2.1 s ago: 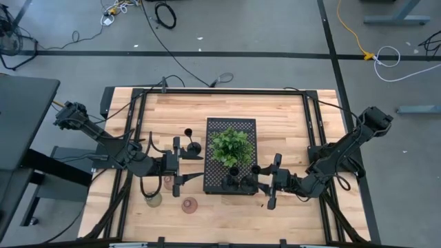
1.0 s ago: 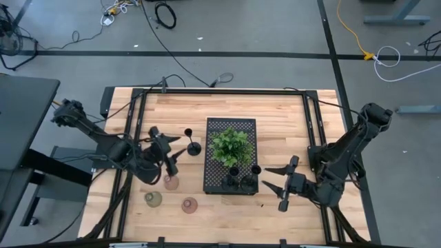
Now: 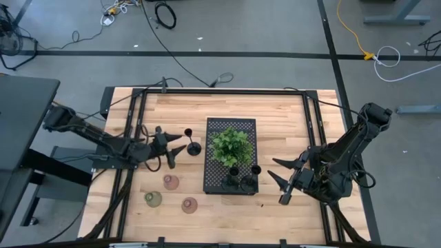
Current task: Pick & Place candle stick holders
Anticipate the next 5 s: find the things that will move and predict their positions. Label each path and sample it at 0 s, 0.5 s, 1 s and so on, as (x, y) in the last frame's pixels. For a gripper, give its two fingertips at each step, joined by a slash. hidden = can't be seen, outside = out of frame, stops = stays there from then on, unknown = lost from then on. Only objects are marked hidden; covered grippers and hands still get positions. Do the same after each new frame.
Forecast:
black metal candlestick holder: (192, 143) (192, 143) (192, 142) (192, 142) (192, 143) (191, 146) (189, 150) (188, 165) (194, 173) (202, 173) (210, 174)
robot's left gripper: (183, 136)/(187, 145) (188, 133)/(190, 142) (191, 133)/(194, 140) (193, 137)/(194, 137) (194, 136)/(194, 136) (193, 137)/(193, 138) (191, 142)/(191, 142) (186, 160)/(186, 160) (198, 172)/(198, 172) (205, 176)/(205, 176) (215, 173)/(215, 173)

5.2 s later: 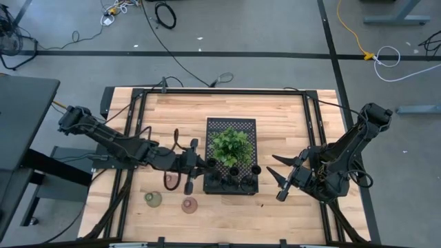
robot's left gripper: (216, 170)/(216, 170) (215, 171)/(215, 172) (216, 170)/(215, 172) (216, 170)/(216, 172) (218, 171)/(218, 173) (218, 172)/(218, 173) (218, 167)/(217, 178) (203, 162)/(202, 174) (175, 166)/(176, 176) (162, 172)/(164, 181) (163, 177)/(166, 187)

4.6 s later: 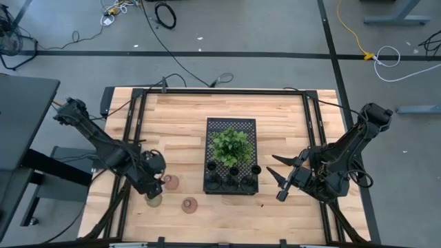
pink glass candle holder: (171, 182) (171, 182) (169, 182) (167, 182) (166, 182) (165, 182) (166, 181) (165, 180) (162, 176) hidden hidden
robot's left gripper: (161, 174)/(164, 183) (163, 178)/(166, 187) (161, 177)/(166, 185) (158, 170)/(163, 179) (157, 174)/(162, 183) (155, 174)/(162, 184) (160, 174)/(167, 185) (164, 175)/(167, 180) (162, 173)/(165, 179) (170, 153)/(173, 159) (180, 129)/(183, 135)

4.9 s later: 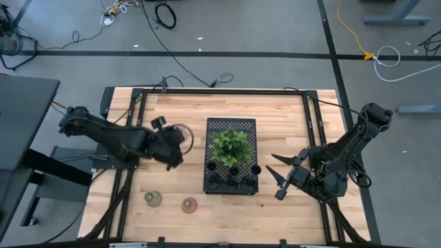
pink glass candle holder: hidden (201, 118) (209, 120) (222, 123) (234, 126) (237, 127) (235, 126) (233, 125) stops
robot's left gripper: (178, 133)/(181, 139) (191, 116)/(194, 122) (206, 112)/(208, 118) (224, 117)/(224, 123) (235, 121)/(235, 127) (239, 121)/(239, 127) stops
robot's right gripper: (266, 165)/(272, 155) (266, 165)/(272, 155) (266, 164)/(273, 154) (266, 164)/(273, 154) (266, 164)/(273, 154) (266, 164)/(273, 154) (266, 164)/(273, 154) (266, 164)/(273, 154) (266, 164)/(273, 154) (268, 156)/(276, 148) (269, 138)/(277, 132)

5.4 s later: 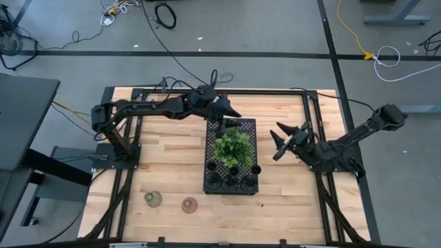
pink glass candle holder: (231, 125) (231, 125) (231, 125) (231, 125) (234, 125) (238, 125) (242, 125) stops
robot's left gripper: (241, 117)/(241, 124) (241, 114)/(240, 121) (224, 116)/(225, 123) (224, 122)/(224, 127) (231, 121)/(231, 126) (235, 122)/(235, 127) (239, 122)/(239, 126) (242, 121)/(242, 125) (228, 120)/(229, 124) (195, 140)/(196, 144) (181, 170)/(182, 176)
robot's right gripper: (270, 130)/(276, 123) (260, 130)/(265, 124) stops

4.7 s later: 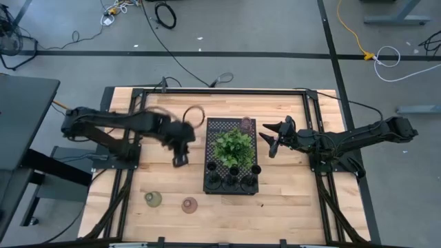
pink glass candle holder: (189, 205) (189, 205) (189, 205) (189, 205) (190, 205) (190, 204) (188, 195) (184, 181) (180, 167) (178, 148) (182, 134)
robot's left gripper: (188, 148)/(189, 153) (179, 179)/(180, 184) (183, 202)/(185, 207) (180, 205)/(183, 210) (185, 203)/(190, 211) (188, 199)/(193, 207) (190, 198)/(193, 203) (184, 185)/(188, 189) (178, 166)/(182, 172) (177, 144)/(181, 149) (176, 128)/(180, 134)

